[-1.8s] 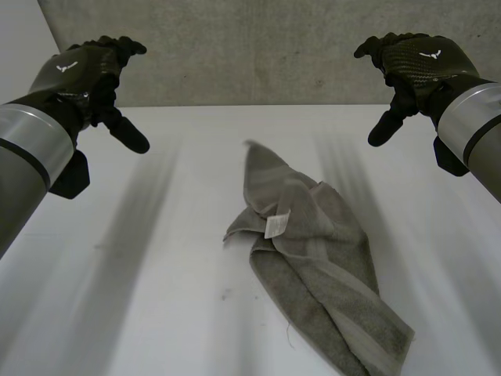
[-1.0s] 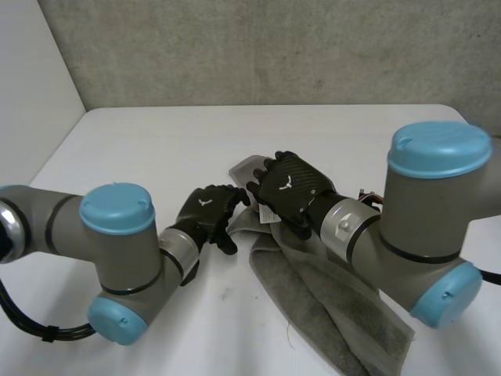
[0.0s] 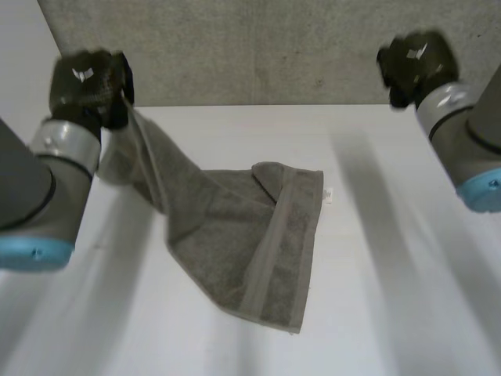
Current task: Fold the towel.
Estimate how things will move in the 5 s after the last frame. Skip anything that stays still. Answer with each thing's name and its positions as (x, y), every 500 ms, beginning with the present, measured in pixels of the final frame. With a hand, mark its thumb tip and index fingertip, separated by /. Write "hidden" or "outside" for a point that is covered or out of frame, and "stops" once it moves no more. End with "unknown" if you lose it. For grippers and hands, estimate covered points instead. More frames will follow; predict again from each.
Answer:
left robot hand: (123, 114)/(129, 99) (121, 131)/(128, 117) (119, 149)/(128, 135) (119, 154)/(128, 141) (119, 156)/(128, 143) (120, 158)/(128, 146) (119, 159)/(127, 146) (121, 163)/(129, 151) (123, 167)/(131, 156) stops
right robot hand: (395, 100)/(385, 82) (340, 204)/(321, 170) (285, 307)/(257, 258) (274, 323)/(244, 274) (275, 318)/(245, 271) (276, 313)/(245, 269) (296, 277)/(278, 249) (310, 279)/(292, 249) (310, 313)/(285, 270) (306, 308)/(285, 268) (306, 305)/(285, 268)

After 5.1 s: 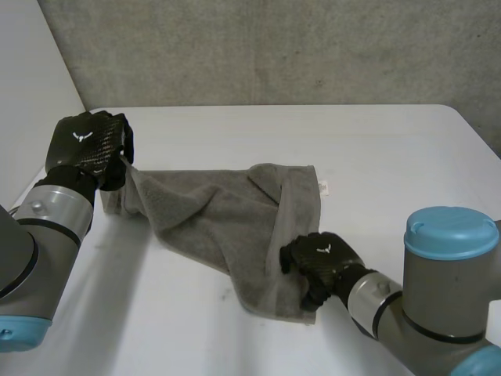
grey towel: (235, 224) (235, 224) (233, 221) (251, 212) (265, 218) (272, 196) (270, 84) (271, 202) (275, 229) (281, 216) (282, 214)
left robot hand: (123, 170)/(131, 159) (124, 173)/(132, 162) (125, 174)/(133, 163) (109, 179)/(117, 168) (88, 193)/(97, 181) (117, 173)/(125, 161) (95, 64)/(99, 53) (126, 227)/(134, 215) (118, 218)/(127, 205) (145, 183)/(152, 172) (144, 183)/(162, 129)
right robot hand: (307, 307)/(285, 270) (305, 322)/(283, 284) (300, 291)/(282, 266) (368, 217)/(354, 200) (455, 169)/(440, 154) (436, 156)/(425, 145) (458, 65)/(451, 50) (432, 217)/(417, 204) (452, 229)/(434, 216) (434, 193)/(422, 176) (431, 183)/(414, 127)

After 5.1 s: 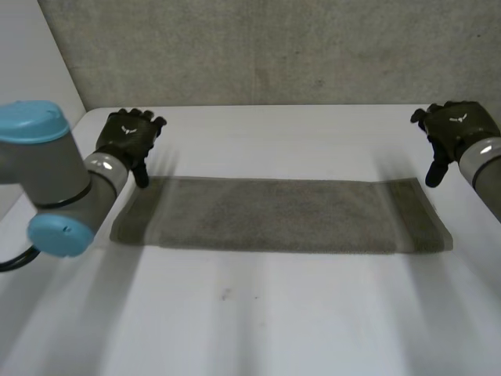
grey towel: (282, 215) (282, 215) (295, 217) (327, 222) (313, 219) (272, 227) (271, 227) (265, 226) (240, 224) stops
left robot hand: (143, 184)/(163, 121) (140, 224)/(160, 153) (145, 228)/(161, 155) (145, 230)/(161, 158) (142, 226)/(158, 153) (142, 227)/(159, 153) (152, 230)/(172, 155) (154, 231)/(173, 156) (147, 219)/(164, 142) (213, 199)/(226, 120) (197, 179)/(208, 92)
right robot hand: (431, 183)/(413, 119) (428, 246)/(410, 208) (448, 252)/(434, 226) (498, 235)/(491, 218) (323, 166)/(305, 145) (236, 262)/(190, 204) (342, 251)/(321, 217) (327, 215)/(319, 192) (212, 277)/(171, 234) (293, 215)/(266, 143) (306, 176)/(283, 94)

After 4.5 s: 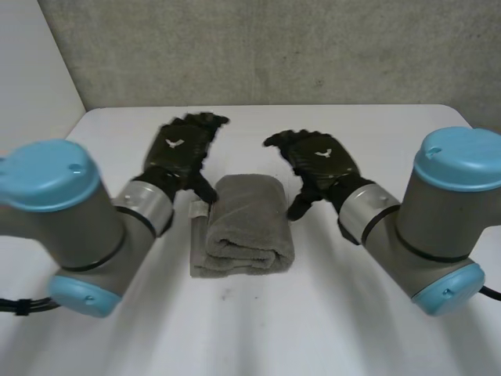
grey towel: (242, 227) (239, 228) (236, 229) (236, 229) (236, 229) (317, 121) (250, 129) (234, 207) (233, 222) (208, 144) (194, 178)
left robot hand: (213, 199)/(226, 120) (197, 179)/(208, 92) (180, 158)/(189, 65) (124, 121)/(128, 10) (127, 136)/(132, 29) (128, 138)/(134, 31) (130, 139)/(135, 33) (154, 167)/(170, 84) (183, 208)/(200, 174) (146, 84)/(152, 63) (135, 153)/(141, 133)
right robot hand: (293, 215)/(266, 143) (306, 176)/(283, 94) (318, 136)/(299, 46) (393, 114)/(385, 15) (385, 132)/(374, 39) (382, 136)/(371, 45) (381, 135)/(370, 42) (354, 173)/(329, 95) (297, 203)/(276, 171) (317, 95)/(302, 70) (305, 165)/(278, 115)
human hand: outside outside outside (287, 190)/(276, 183) (272, 186)/(269, 179) (279, 20)/(275, 11) outside outside outside outside outside

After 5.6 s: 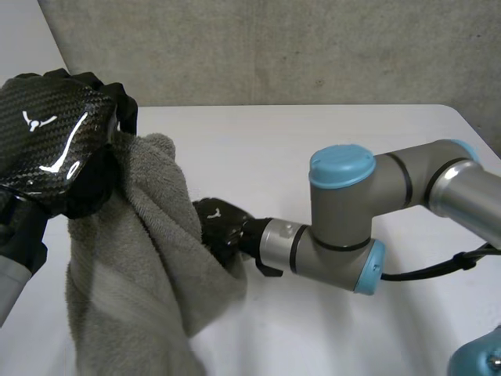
grey towel: (142, 262) (146, 221) (152, 191) (160, 180) (239, 222) (287, 277) (288, 282) (270, 204) (244, 111) (247, 173) (249, 211)
left robot hand: (114, 161)/(129, 132) (122, 117)/(136, 91) (121, 85)/(135, 62) (108, 72)/(121, 52) (162, 175)/(172, 154) (178, 249)/(189, 228) (171, 270)/(183, 247) (155, 175)/(166, 154) (137, 82)/(150, 53) (148, 203)/(172, 146) (153, 259)/(179, 196)
right robot hand: (215, 257)/(196, 233) (253, 212)/(227, 167) (275, 181)/(248, 134) (270, 170)/(256, 153) (355, 206)/(323, 179) (365, 297)/(313, 250) (336, 240)/(304, 201) (344, 149)/(329, 128) (371, 65)/(362, 48) (375, 177)/(364, 165) (380, 244)/(368, 234)

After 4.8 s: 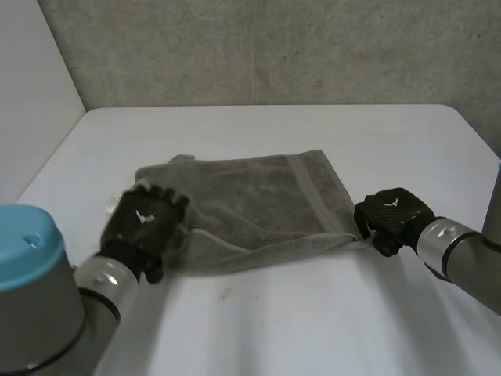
grey towel: (249, 210) (250, 213) (252, 212) (253, 210) (247, 198) (249, 209) (275, 178) (281, 110) (278, 204) stops
left robot hand: (155, 277)/(185, 201) (150, 232)/(170, 188) (148, 219)/(165, 187) (147, 213)/(161, 189) (130, 179)/(144, 156) (121, 158)/(135, 135) (139, 123)/(149, 109) (137, 82)/(146, 63) (150, 237)/(163, 211) (147, 239)/(159, 213) (146, 239)/(157, 213)
right robot hand: (377, 244)/(365, 235) (385, 243)/(373, 233) (388, 244)/(375, 234) (388, 246)/(375, 236) (404, 209)/(390, 199) (422, 165)/(407, 158) (421, 123)/(407, 113) (422, 99)/(409, 81) (404, 269)/(389, 254) (413, 279)/(395, 246) (405, 285)/(390, 251)

